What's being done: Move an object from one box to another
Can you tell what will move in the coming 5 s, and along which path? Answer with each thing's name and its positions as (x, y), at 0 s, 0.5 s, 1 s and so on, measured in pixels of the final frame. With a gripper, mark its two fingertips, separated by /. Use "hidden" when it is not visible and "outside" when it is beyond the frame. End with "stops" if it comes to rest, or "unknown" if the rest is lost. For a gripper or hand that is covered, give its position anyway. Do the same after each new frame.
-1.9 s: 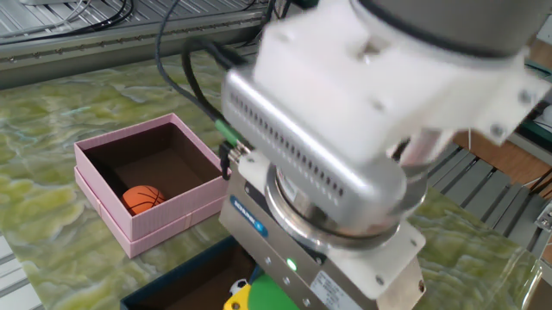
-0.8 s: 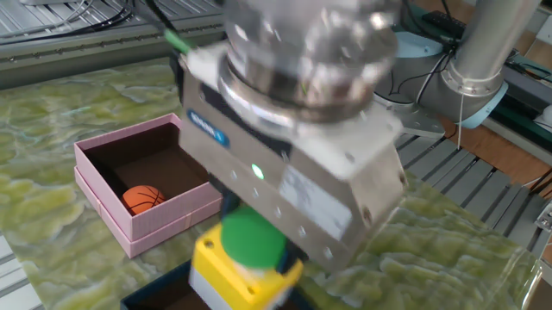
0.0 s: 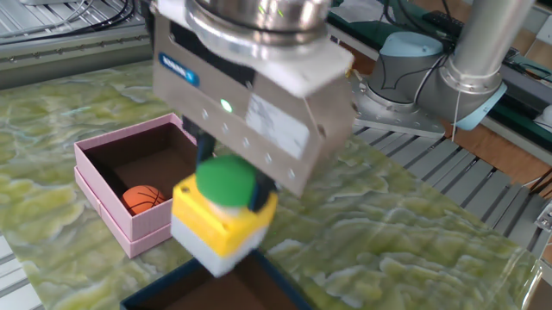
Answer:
yellow switch box with green button: (223, 217) (198, 168) (171, 141) (156, 135) (150, 134) (149, 140) (148, 145) (147, 145) (147, 145) stops
robot gripper: (201, 172)/(254, 210) (175, 127)/(226, 158) (150, 103)/(197, 130) (137, 100)/(180, 127) (133, 100)/(174, 129) (132, 107)/(173, 135) (130, 114)/(171, 142) (129, 113)/(171, 141) (130, 112)/(174, 140) (132, 112)/(177, 139) (135, 112)/(181, 138)

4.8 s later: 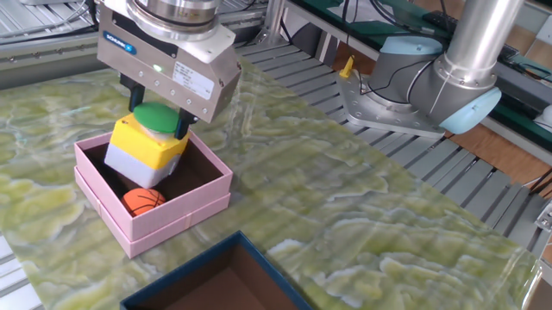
yellow switch box with green button: (148, 146) (156, 144) (164, 142) (165, 157) (165, 170) stops
robot gripper: (133, 112)/(179, 139) (139, 111)/(185, 137) (145, 110)/(191, 135) (145, 117)/(194, 140) (143, 118)/(196, 140) (143, 127)/(200, 152) (161, 160)/(220, 189) (201, 216)/(249, 243) (225, 265)/(270, 291) outside outside

